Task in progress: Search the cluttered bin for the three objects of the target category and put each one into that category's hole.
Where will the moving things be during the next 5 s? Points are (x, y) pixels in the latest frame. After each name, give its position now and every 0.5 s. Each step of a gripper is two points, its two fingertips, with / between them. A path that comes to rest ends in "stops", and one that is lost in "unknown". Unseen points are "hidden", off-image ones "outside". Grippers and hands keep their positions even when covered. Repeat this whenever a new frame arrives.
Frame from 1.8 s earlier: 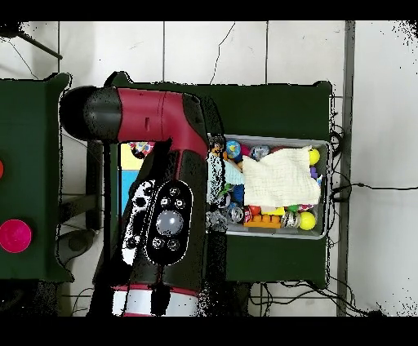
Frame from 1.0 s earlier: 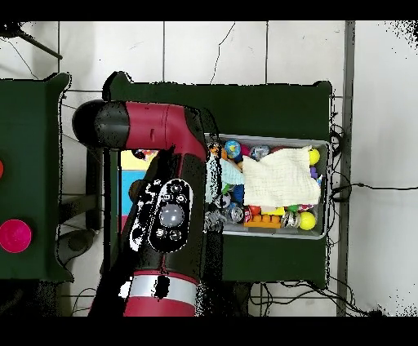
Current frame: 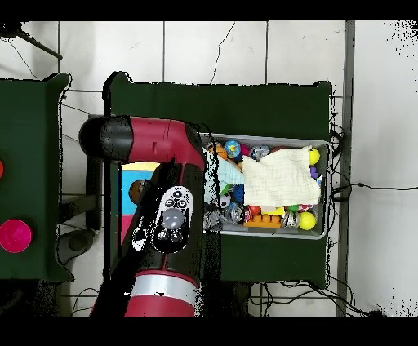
colorful polka-dot cloth: hidden (127, 138) (123, 138) (132, 133) (137, 132) stops
gripper: (155, 139)/(155, 139) (136, 150)/(136, 150) (129, 150)/(129, 150) (143, 138)/(143, 138) (173, 126)/(173, 126) (193, 135)/(193, 135) (160, 148)/(160, 148) (141, 154)/(141, 154) (162, 151)/(162, 151) (170, 150)/(170, 150) (139, 153)/(139, 153)

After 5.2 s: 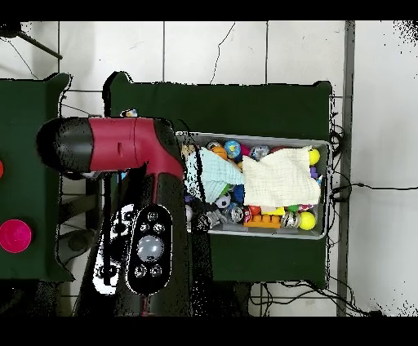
gripper: (129, 152)/(129, 152) (137, 148)/(137, 148) (141, 146)/(141, 146) (143, 146)/(143, 146) (149, 141)/(149, 141) (168, 133)/(168, 133) (181, 127)/(181, 127) (172, 128)/(172, 128) (164, 132)/(164, 132) (168, 152)/(168, 152) (161, 181)/(161, 181)

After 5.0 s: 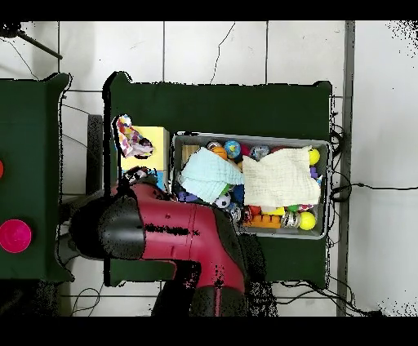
gripper: (163, 177)/(163, 177) (153, 187)/(153, 187) (134, 187)/(134, 187) (121, 177)/(121, 177) (127, 164)/(127, 164) (133, 153)/(133, 153) (135, 146)/(135, 146) (137, 145)/(137, 145) (142, 145)/(142, 145) (142, 136)/(142, 136) (147, 133)/(147, 133)

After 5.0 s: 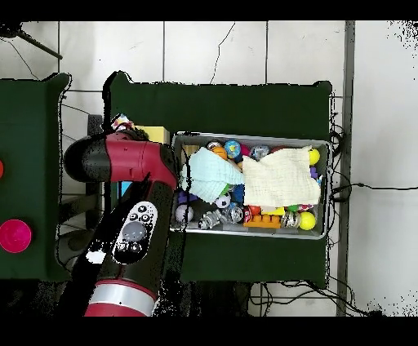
colorful polka-dot cloth: (131, 138) (130, 138) (129, 141) (131, 142) (133, 141) (135, 140) (136, 141) (136, 143) (136, 144) (138, 148) (136, 142)
gripper: (147, 133)/(147, 133) (149, 131)/(149, 131) (145, 145)/(145, 145) (145, 153)/(145, 153) (148, 152)/(148, 152) (157, 143)/(157, 143) (156, 140)/(156, 140) (155, 144)/(155, 144) (152, 153)/(152, 153) (173, 167)/(173, 167) (184, 184)/(184, 184)

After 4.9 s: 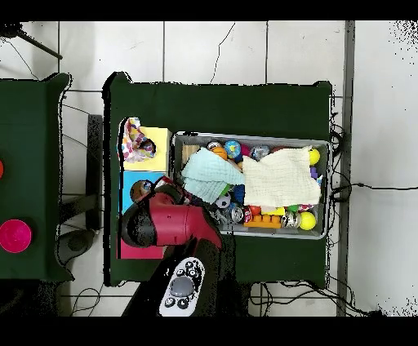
gripper: (184, 180)/(184, 180) (178, 198)/(178, 198) (156, 202)/(156, 202) (135, 205)/(135, 205) (122, 205)/(122, 205) (112, 198)/(112, 198) (100, 190)/(100, 190) (98, 181)/(98, 181) (107, 168)/(107, 168) (112, 162)/(112, 162) (109, 158)/(109, 158)

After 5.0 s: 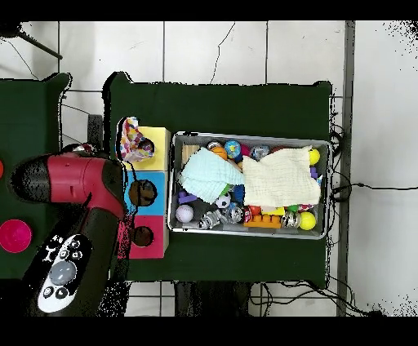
colorful polka-dot cloth: (135, 142) (135, 142) (136, 141) (143, 140) (147, 141) (148, 141) (153, 141) (156, 141) (154, 140) (148, 140) (147, 141)
gripper: (109, 158)/(109, 158) (106, 151)/(106, 151) (115, 142)/(115, 142) (133, 137)/(133, 137) (139, 135)/(139, 135) (139, 135)/(139, 135) (148, 136)/(148, 136) (159, 135)/(159, 135) (155, 133)/(155, 133) (141, 134)/(141, 134) (138, 138)/(138, 138)

